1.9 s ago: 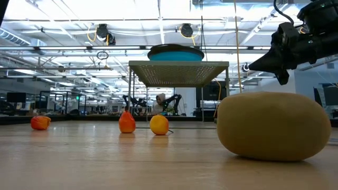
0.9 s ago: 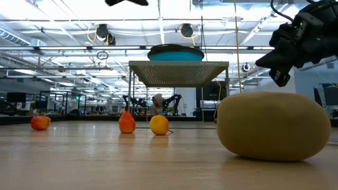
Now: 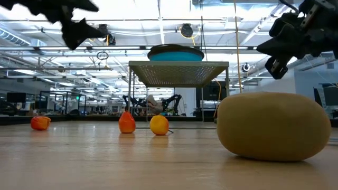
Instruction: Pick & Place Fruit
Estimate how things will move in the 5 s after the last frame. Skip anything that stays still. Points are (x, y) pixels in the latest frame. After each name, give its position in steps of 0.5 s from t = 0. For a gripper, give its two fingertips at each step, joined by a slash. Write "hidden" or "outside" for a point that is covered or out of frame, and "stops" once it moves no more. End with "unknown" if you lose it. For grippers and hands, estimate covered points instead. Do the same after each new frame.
robot's left gripper: (104, 35)/(97, 10) (89, 42)/(75, 17) (83, 51)/(67, 30) (78, 50)/(63, 31) (72, 48)/(56, 30) (69, 50)/(53, 34) stops
robot's right gripper: (257, 48)/(257, 48) (256, 19)/(256, 19) (260, 12)/(260, 12) (269, 19)/(269, 19) (276, 45)/(273, 47) (292, 52)/(273, 59) (310, 75)/(280, 82) (310, 101)/(278, 102) (302, 120)/(274, 117) (297, 128)/(273, 125) (293, 125)/(274, 123)

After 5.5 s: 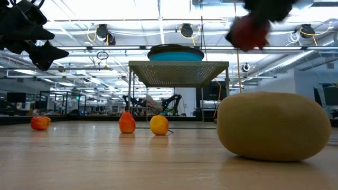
red round fruit: (250, 33) hidden hidden hidden hidden hidden (192, 2) (191, 3) (190, 11) (190, 27) (194, 37)
robot's left gripper: (68, 54)/(53, 37) (68, 54)/(53, 36) (68, 53)/(53, 35) (68, 53)/(53, 35) (67, 57)/(52, 41) (67, 57)/(52, 40) (67, 57)/(52, 40) (67, 57)/(52, 40) (67, 57)/(53, 41) (70, 58)/(58, 44) (71, 58)/(60, 45)
robot's right gripper: (251, 23)/(236, 44) outside outside outside outside outside (187, 6)/outside (184, 4)/outside (183, 6)/(191, 11) (183, 22)/(188, 31) (189, 32)/(194, 40)

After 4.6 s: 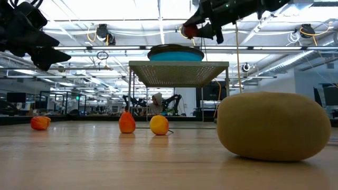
red round fruit: (190, 31) (195, 38) hidden hidden hidden hidden hidden hidden hidden hidden hidden
robot's left gripper: (70, 58)/(58, 44) (73, 59)/(63, 46) (75, 61)/(69, 49) (75, 61)/(69, 49) (75, 61)/(69, 49) (75, 61)/(69, 49) (75, 61)/(69, 49) (75, 61)/(70, 50) (75, 62)/(70, 51) (72, 71)/(67, 62) (72, 71)/(68, 61)
robot's right gripper: (185, 25)/(190, 34) (188, 32)/(193, 40) (177, 39)/(182, 46) (180, 51)/(185, 57) (181, 52)/(186, 58) (181, 51)/(186, 58) (180, 49)/(186, 57) (186, 35)/(191, 42) (198, 5)/(199, 15) outside/(210, 0) outside

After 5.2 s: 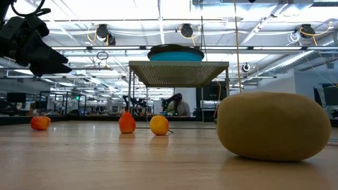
robot's right gripper: outside (268, 25)/(268, 25) (289, 56)/(289, 56) (294, 75)/(295, 75) (302, 86)/(302, 86) (300, 87)/(301, 87) (295, 87)/(303, 88) (286, 89)/(306, 92) (287, 108)/(311, 112) (281, 120)/(304, 126) (284, 124)/(308, 130)

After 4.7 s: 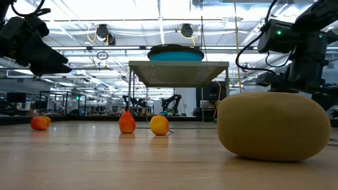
orange-red small fruit: hidden hidden hidden (267, 84) (260, 60) (260, 17) hidden hidden hidden hidden hidden
robot's right gripper: (281, 123)/(305, 128) (285, 125)/(307, 130) (292, 126)/(304, 129) (263, 95)/(270, 102) (252, 56)/(255, 65) (254, 9)/(252, 22) outside outside outside outside outside

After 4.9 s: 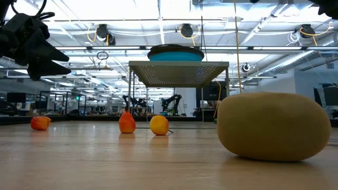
orange-red small fruit: hidden hidden (213, 7) (199, 18) hidden hidden hidden hidden hidden hidden hidden
robot's right gripper: outside outside (216, 1)/(217, 8) (194, 12)/(196, 17) (182, 31)/(184, 34) (181, 50)/(183, 52) (183, 55)/(186, 57) (182, 53)/(186, 57) (183, 39)/(186, 43) (193, 19)/(193, 19) (200, 4)/(200, 4)

